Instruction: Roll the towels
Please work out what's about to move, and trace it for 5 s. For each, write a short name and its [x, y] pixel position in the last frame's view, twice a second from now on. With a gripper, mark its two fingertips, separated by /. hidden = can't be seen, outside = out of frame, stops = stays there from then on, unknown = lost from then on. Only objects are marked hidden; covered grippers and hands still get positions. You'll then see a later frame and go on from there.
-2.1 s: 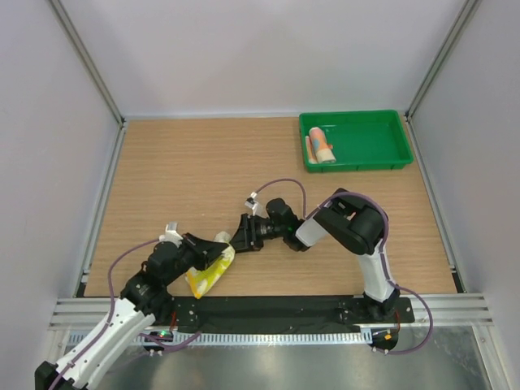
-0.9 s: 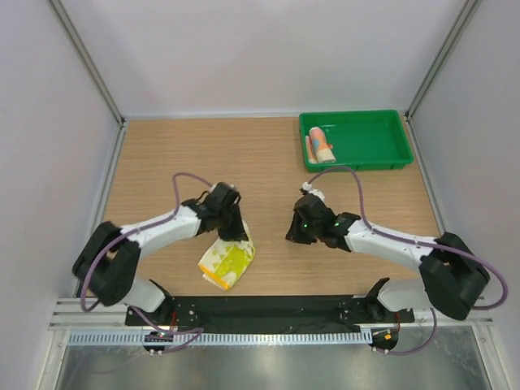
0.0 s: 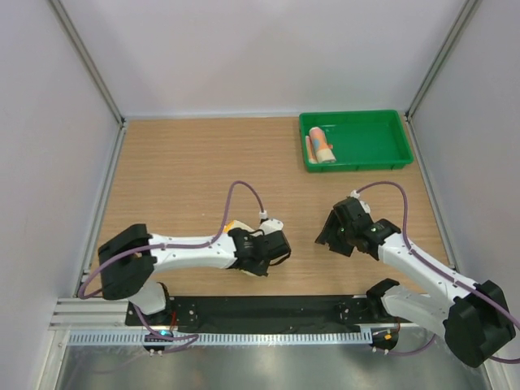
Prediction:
yellow-green patterned towel: [246, 245] [248, 249] [241, 248] [230, 248] [229, 250] [229, 249] [236, 249] [246, 248] [248, 248] [250, 248] [253, 247]
robot's left gripper: [258, 267]/[259, 268] [262, 256]/[264, 255] [251, 262]/[252, 261] [237, 261]/[238, 259] [235, 263]/[236, 262] [233, 265]/[235, 261] [224, 247]/[237, 243] [247, 255]/[263, 260] [259, 257]/[275, 262] [261, 259]/[268, 261] [265, 256]/[269, 257]
robot's right gripper: [317, 241]/[330, 248] [296, 242]/[312, 252] [277, 241]/[291, 250] [260, 246]/[271, 250] [240, 246]/[249, 248] [240, 248]/[241, 249] [253, 244]/[255, 244] [262, 245]/[264, 245] [264, 246]/[266, 246] [265, 245]/[270, 246] [271, 239]/[280, 241]

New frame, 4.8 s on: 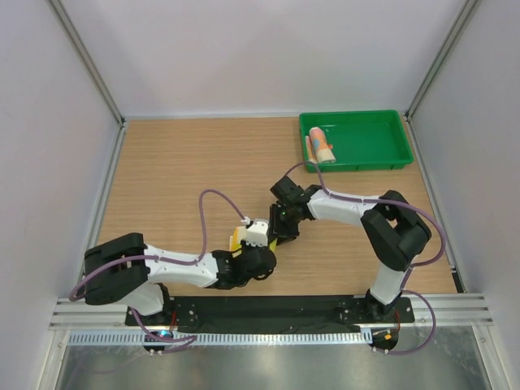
yellow-green patterned towel: [252, 247] [257, 246] [259, 253] [245, 248] [235, 254] [235, 258] [242, 258] [266, 252] [282, 249] [284, 251] [269, 257]
robot's left gripper: [264, 257]/[268, 258] [268, 256]/[271, 256] [264, 263]/[266, 264] [247, 256]/[248, 255] [242, 256]/[243, 254] [243, 260]/[244, 258] [254, 257]/[263, 252] [236, 260]/[250, 257] [229, 258]/[244, 258] [203, 251]/[217, 247] [199, 253]/[213, 249]
robot's right gripper: [270, 241]/[278, 242] [274, 232]/[287, 234] [289, 209]/[304, 213] [270, 230]/[283, 235] [239, 241]/[249, 245] [238, 248]/[245, 251] [246, 246]/[249, 246] [280, 237]/[285, 236] [292, 239]/[296, 237] [288, 245]/[292, 243] [262, 236]/[289, 229]

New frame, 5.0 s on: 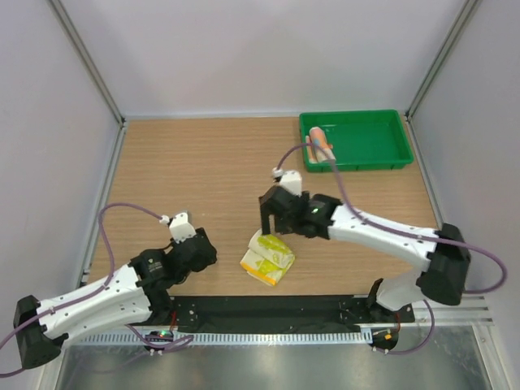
yellow-green patterned towel: [267, 258] [268, 258] [274, 248] [276, 240] [276, 236] [276, 236] [274, 236] [268, 237] [259, 238] [253, 240] [252, 243]
robot's left gripper: [202, 254]/[215, 250] [235, 261]/[243, 259] [263, 247]/[269, 246] [270, 221]/[277, 222] [254, 207]/[267, 211] [286, 237]/[299, 244] [280, 242]/[293, 249] [275, 245]/[277, 246] [262, 241]/[264, 241] [257, 244]/[258, 244] [250, 249]/[250, 248]
robot's right gripper: [267, 225]/[294, 222] [291, 236]/[307, 240] [289, 239]/[304, 244] [292, 238]/[306, 243] [310, 216]/[327, 224] [338, 207]/[356, 220] [337, 208]/[355, 221] [338, 208]/[355, 221] [341, 210]/[359, 223] [329, 208]/[344, 221] [288, 216]/[303, 223]

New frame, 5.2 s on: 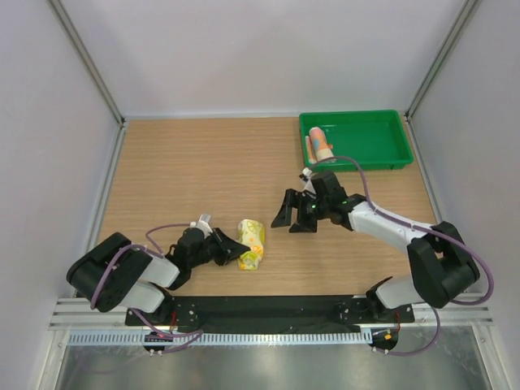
yellow-green patterned towel: [251, 245] [247, 245] [245, 246] [240, 246] [232, 246] [233, 245] [233, 246] [231, 247] [230, 248] [228, 250] [235, 242]
robot's left gripper: [247, 249]/[248, 248] [240, 251]/[241, 250] [240, 253]/[243, 250] [232, 254]/[240, 247] [220, 255]/[233, 248] [219, 252]/[238, 244] [204, 240]/[225, 231] [175, 234]/[198, 223] [171, 237]/[195, 226] stops
robot's right gripper: [272, 225]/[289, 230] [244, 236]/[262, 237] [231, 246]/[249, 244] [229, 243]/[242, 241] [227, 241]/[249, 235] [247, 234]/[272, 229] [241, 234]/[266, 228] [221, 253]/[246, 242] [216, 262]/[240, 249] [219, 265]/[242, 253] [231, 256]/[237, 254]

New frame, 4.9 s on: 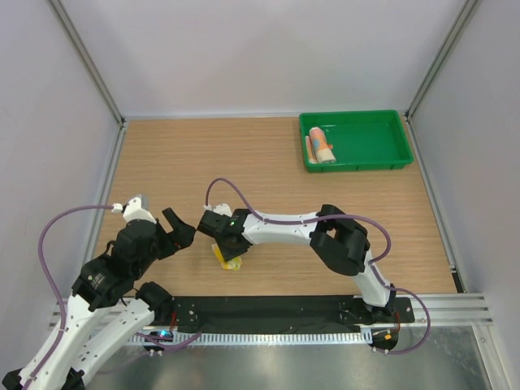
yellow-green patterned towel: [227, 249] [265, 214] [312, 151] [336, 140] [339, 145] [343, 146] stops
robot's left gripper: [170, 238]/[194, 228] [163, 229]/[189, 221] [167, 229]/[195, 223] [168, 229]/[197, 222] [169, 229]/[199, 222] [170, 229]/[199, 223] [170, 229]/[199, 223] [169, 229]/[199, 222] [167, 229]/[197, 222] [158, 216]/[189, 211] [157, 198]/[190, 196]
robot's right gripper: [230, 258]/[236, 255] [267, 219]/[273, 217] [312, 154]/[318, 154] [338, 140]/[344, 139] [336, 159]/[342, 158] [334, 159]/[352, 154] [333, 154]/[356, 148] [333, 142]/[359, 136] [325, 150]/[353, 144] [309, 181]/[339, 174] [301, 195]/[331, 189]

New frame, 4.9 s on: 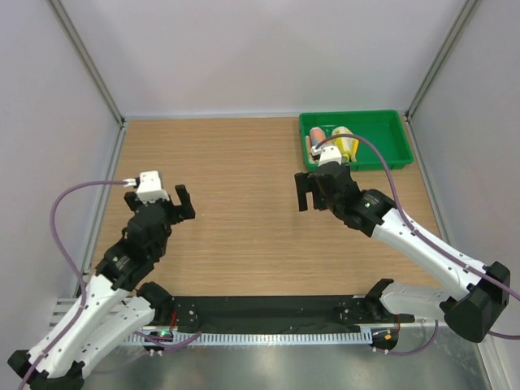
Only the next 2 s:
robot's left gripper: [156, 197]/[189, 193] [151, 189]/[181, 186] [153, 185]/[181, 180] [163, 181]/[188, 177] [146, 177]/[173, 171]

